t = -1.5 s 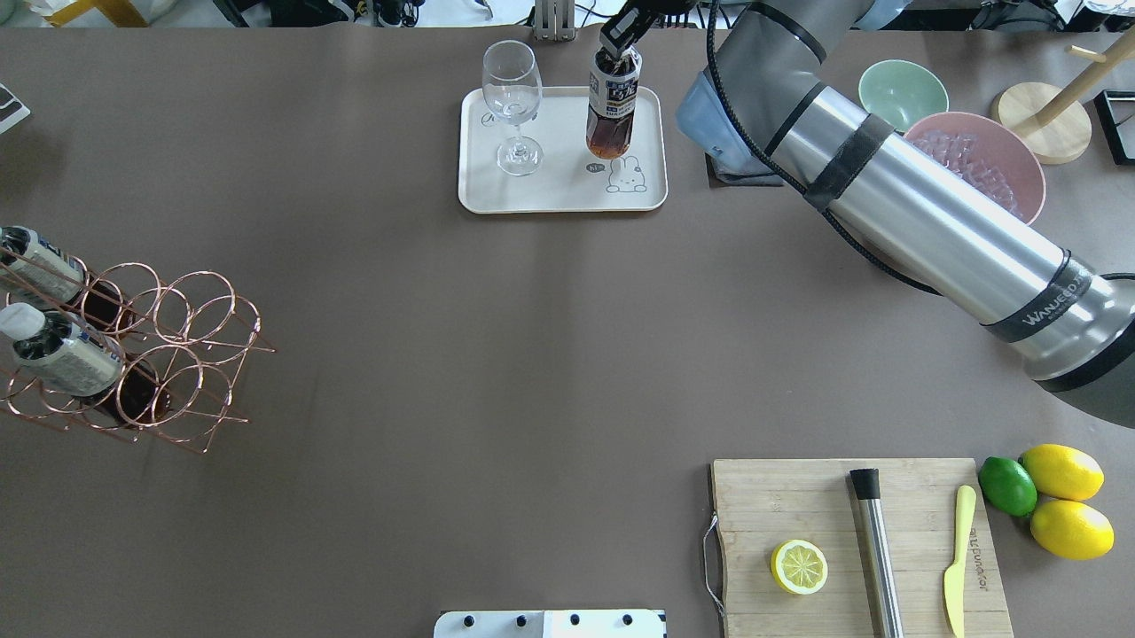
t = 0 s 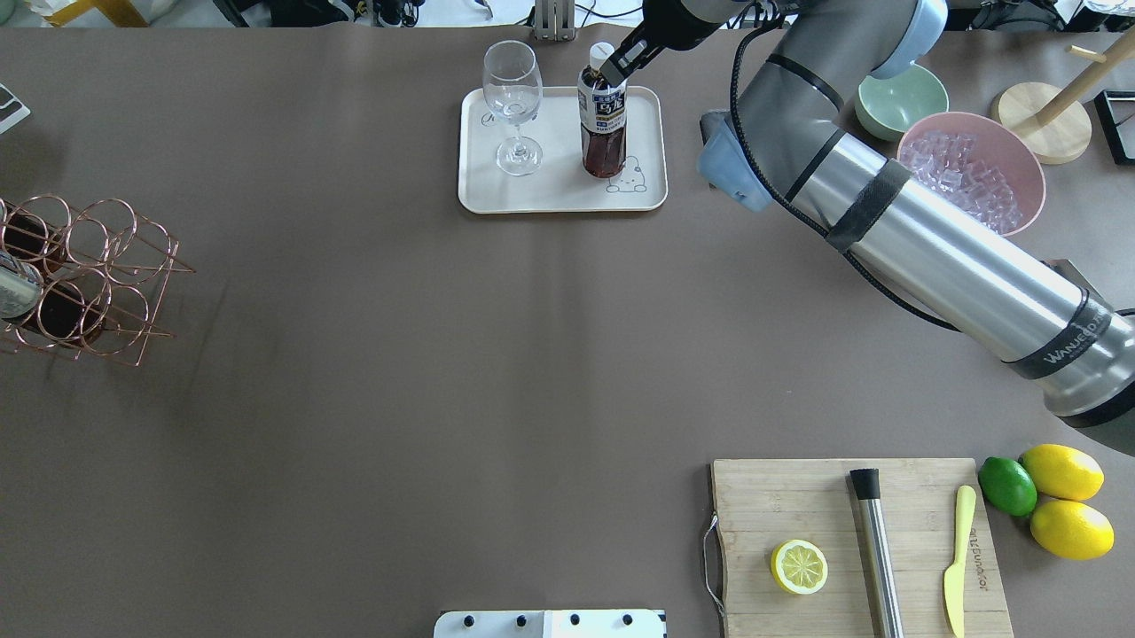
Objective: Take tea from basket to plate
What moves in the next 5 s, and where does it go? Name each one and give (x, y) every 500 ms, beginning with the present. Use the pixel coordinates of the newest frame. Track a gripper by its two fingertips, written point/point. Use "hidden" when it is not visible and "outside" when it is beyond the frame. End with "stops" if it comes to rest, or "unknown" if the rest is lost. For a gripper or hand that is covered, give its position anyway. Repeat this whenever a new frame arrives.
copper wire bottle rack: (64, 278) (48, 296) (54, 279) (67, 237) (75, 192) (48, 221) stops
black robot gripper: (603, 80)/(614, 66) (598, 82)/(607, 70) (685, 80)/(686, 67) (868, 107)/(864, 95) (1075, 152)/(1069, 140) outside outside outside outside outside outside

